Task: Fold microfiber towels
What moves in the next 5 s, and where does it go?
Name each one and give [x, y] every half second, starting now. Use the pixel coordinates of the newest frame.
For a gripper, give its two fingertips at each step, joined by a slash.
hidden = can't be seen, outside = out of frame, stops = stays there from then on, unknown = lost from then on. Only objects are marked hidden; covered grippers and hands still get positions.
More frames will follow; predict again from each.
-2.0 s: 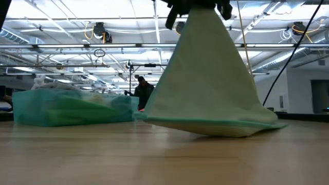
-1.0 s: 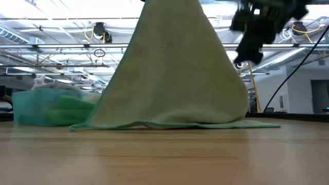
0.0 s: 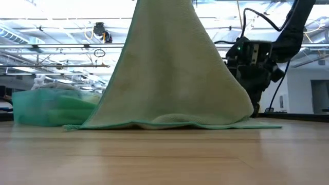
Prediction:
light green microfiber towel: [168, 75] [163, 78] [157, 80] [156, 81] [159, 82] [172, 87] [180, 94] [172, 102] stops
robot's left gripper: outside outside outside outside outside outside [124, 31]/[124, 31] [129, 47]/[130, 46] [129, 47]/[129, 47] [128, 47]/[129, 46] [131, 50]/[132, 49]
robot's right gripper: [236, 95]/[235, 100] [229, 78]/[229, 79] [215, 106]/[220, 117] [196, 105]/[200, 116] [211, 115]/[211, 118] [213, 52]/[213, 52] [269, 48]/[269, 48] outside [232, 108]/[245, 119] [224, 119]/[235, 129] [227, 124]/[228, 124]

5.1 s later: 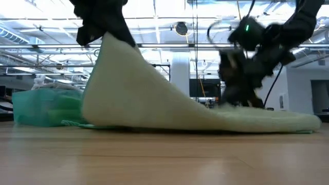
light green microfiber towel: [173, 101] [185, 76] [194, 46] [234, 54] [236, 59] [227, 46] [222, 28] [222, 39] [224, 69] [226, 98] [223, 108]
robot's left gripper: [133, 47]/[133, 47] outside outside outside outside outside outside [184, 12]/[184, 12] [177, 50]/[177, 49] [166, 52]/[166, 52] [171, 55]/[172, 54]
robot's right gripper: [221, 112]/[222, 113] [224, 18]/[224, 19] outside outside outside outside outside outside [291, 76]/[291, 77] [302, 79]/[302, 79] [291, 90]/[291, 90]

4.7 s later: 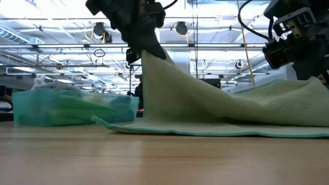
light green microfiber towel: [226, 110] [222, 107] [218, 105] [220, 106] [224, 110] [224, 114] [224, 116] [227, 113] [227, 113] [226, 118] [224, 122]
robot's left gripper: [164, 58]/[164, 57] [180, 48]/[180, 48] [179, 52]/[179, 51] [169, 58]/[169, 57] [171, 64]/[172, 64] [173, 73]/[173, 73] [172, 74]/[173, 73] [170, 69]/[171, 68] [169, 65]/[169, 65] [166, 67]/[166, 66] [160, 66]/[163, 57]
robot's right gripper: [304, 82]/[304, 83] [282, 92]/[282, 92] [266, 66]/[266, 66] [281, 63]/[281, 63] [290, 78]/[290, 78] [311, 94]/[312, 94] [315, 101]/[315, 102] outside outside outside outside

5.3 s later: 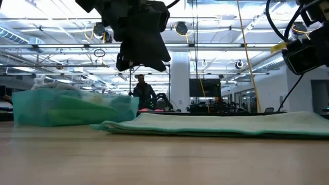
robot's left gripper: [163, 68]/[166, 59] [163, 61]/[168, 51] [164, 62]/[168, 53] [156, 31]/[167, 20] [96, 76]/[128, 64] [109, 131]/[142, 122] [117, 115]/[142, 107] [96, 129]/[119, 126] [108, 142]/[111, 142] [109, 132]/[109, 132] [110, 131]/[110, 131]
robot's right gripper: outside [264, 36]/[273, 53] [249, 19]/[256, 35] [268, 24]/[272, 41] [286, 18]/[284, 37] [290, 15]/[285, 35] [253, 20]/[253, 39] [207, 29]/[209, 48] [184, 58]/[185, 72] [155, 100]/[157, 106] [148, 111]/[150, 117]

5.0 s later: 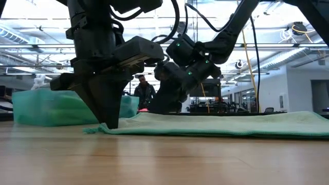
light green microfiber towel: [224, 125] [224, 125] [221, 123] [218, 120] [215, 116] [215, 113] [218, 111] [223, 109] stops
robot's left gripper: [110, 131]/[110, 131] [112, 131]/[113, 131] [113, 121]/[121, 119] [109, 62]/[128, 50] [120, 55]/[144, 36] [119, 55]/[140, 39] [114, 73]/[135, 64] [148, 67]/[167, 52] [158, 64]/[180, 40] [156, 86]/[179, 68] [151, 108]/[169, 86]
robot's right gripper: [148, 111]/[150, 117] [149, 124]/[150, 129] [155, 122]/[155, 123] [161, 96]/[161, 96] [165, 87]/[165, 87] [167, 84]/[167, 84] [180, 78]/[180, 78] [204, 73]/[204, 73] [204, 72]/[204, 72] [203, 71]/[203, 72] [202, 70]/[202, 70]

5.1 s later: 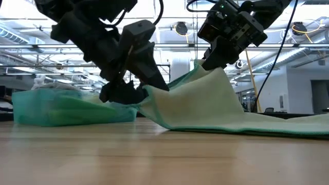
light green microfiber towel: [225, 110] [225, 110] [224, 110] [224, 110] [224, 110] [224, 110] [224, 110] [226, 102] [237, 71] [251, 64] [208, 90]
robot's left gripper: [150, 110]/[166, 91] [144, 83]/[154, 66] [141, 92]/[153, 72] [146, 103]/[147, 102] [129, 98]/[142, 86] [141, 116]/[154, 105] [145, 113]/[149, 108] [150, 84]/[150, 83] outside outside [172, 45]/[172, 45]
robot's right gripper: [202, 70]/[202, 70] [201, 70]/[201, 70] [198, 69]/[198, 69] [197, 70]/[197, 70] [197, 70]/[197, 70] [197, 70]/[197, 70] [197, 70]/[197, 70] [198, 61]/[198, 61] outside outside [213, 51]/[213, 51]

